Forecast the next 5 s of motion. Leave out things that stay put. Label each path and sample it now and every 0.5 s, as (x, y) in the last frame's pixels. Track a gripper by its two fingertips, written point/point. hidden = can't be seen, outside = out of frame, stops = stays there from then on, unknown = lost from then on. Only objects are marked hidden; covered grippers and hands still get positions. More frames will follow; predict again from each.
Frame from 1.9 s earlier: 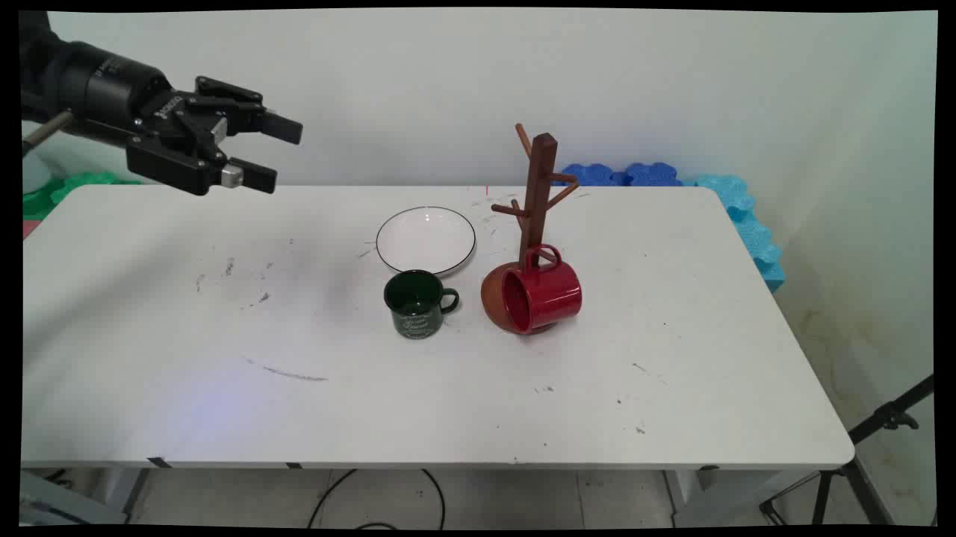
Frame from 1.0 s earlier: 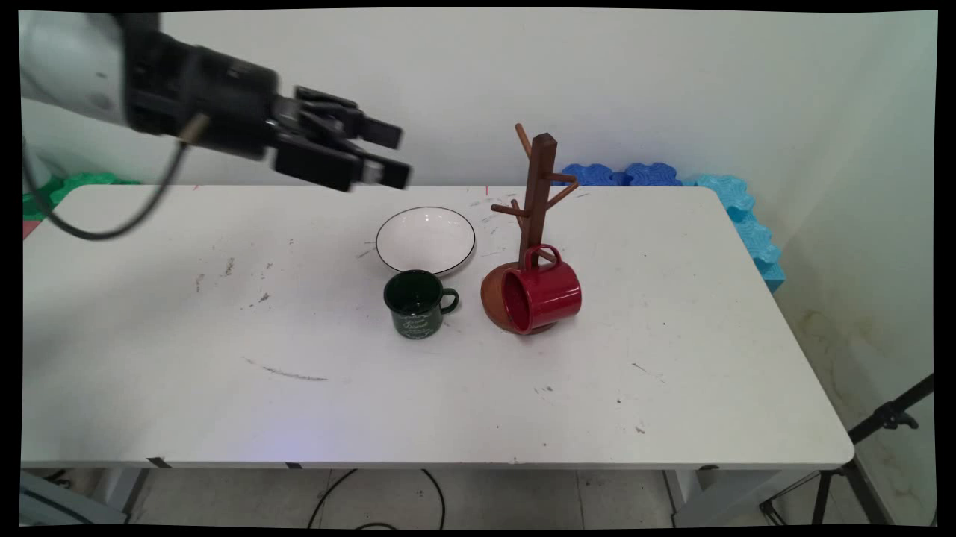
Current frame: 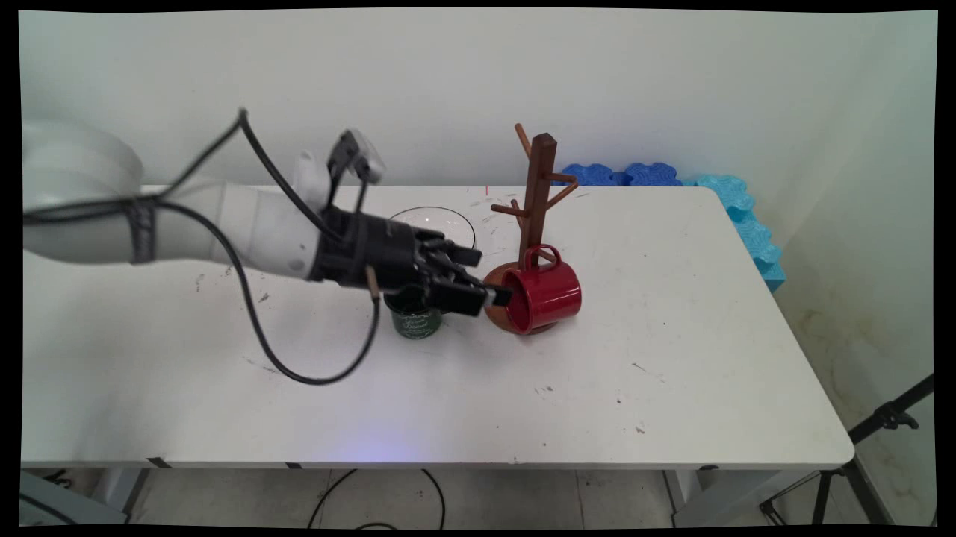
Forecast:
red mug: (542, 292) (542, 292) (542, 292) (542, 292) (542, 292) (543, 291) (550, 290) (557, 292) (564, 296) (570, 301) (569, 304)
black two-finger gripper: (509, 298)/(480, 258) (520, 314)/(490, 276) (531, 330)/(500, 294) (544, 342)/(512, 308) (566, 338)/(532, 304) (579, 331)/(551, 305) (579, 322)/(564, 309) (582, 323)/(572, 313) (586, 328)/(577, 317) (593, 332)/(584, 322) (589, 338)/(580, 327)

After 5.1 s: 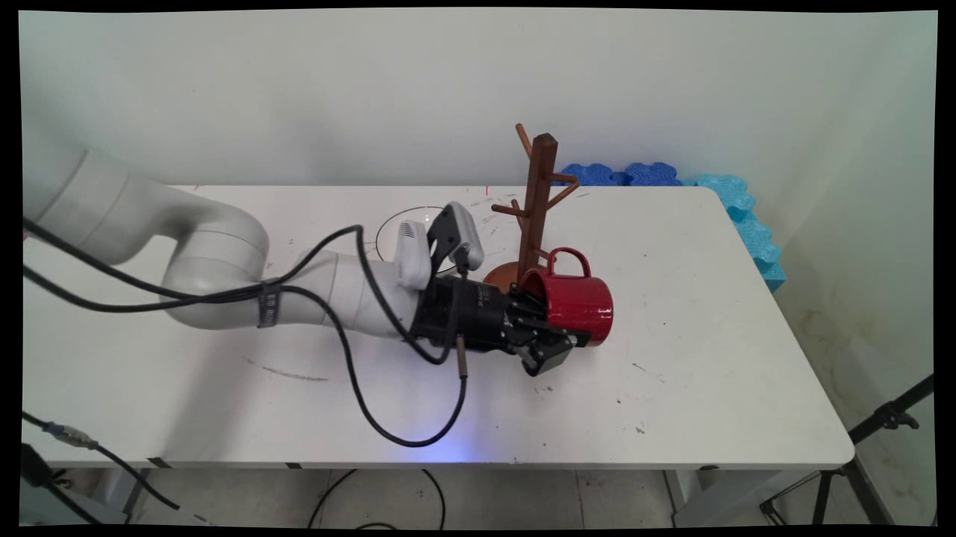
red mug: (569, 304) (549, 288) (537, 270) (553, 288) (503, 262) (443, 236) (397, 239) (373, 255) (365, 279) (380, 312) (412, 334)
black two-finger gripper: (589, 339)/(580, 328) (567, 324)/(561, 313) (556, 310)/(549, 299) (568, 338)/(563, 325) (511, 311)/(508, 298) (446, 283)/(443, 271) (396, 285)/(396, 273) (371, 300)/(371, 289) (364, 322)/(365, 312) (378, 354)/(380, 344) (412, 375)/(414, 364)

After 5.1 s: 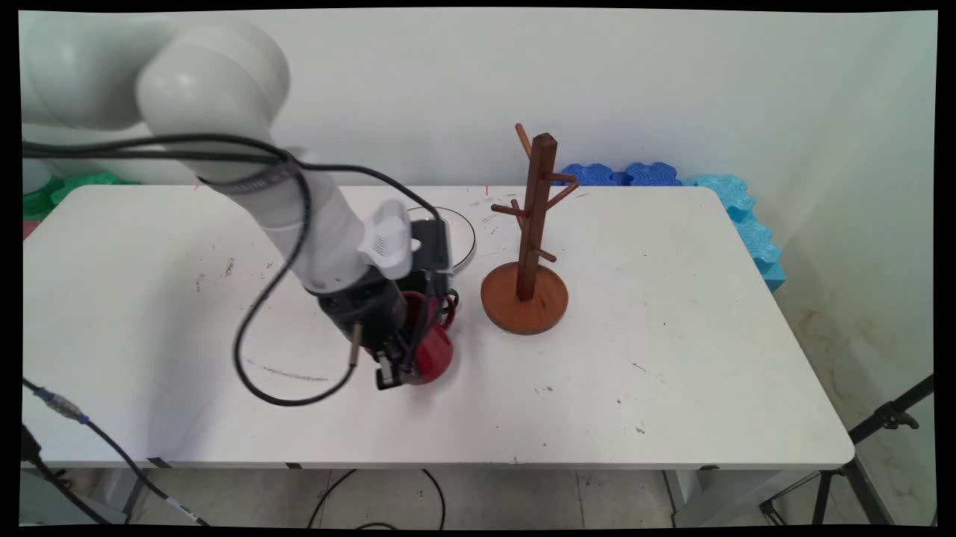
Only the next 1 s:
red mug: (417, 337) (445, 347) (457, 349)
black two-finger gripper: (417, 377)/(418, 367) (448, 384)/(448, 374) (457, 390)/(455, 368)

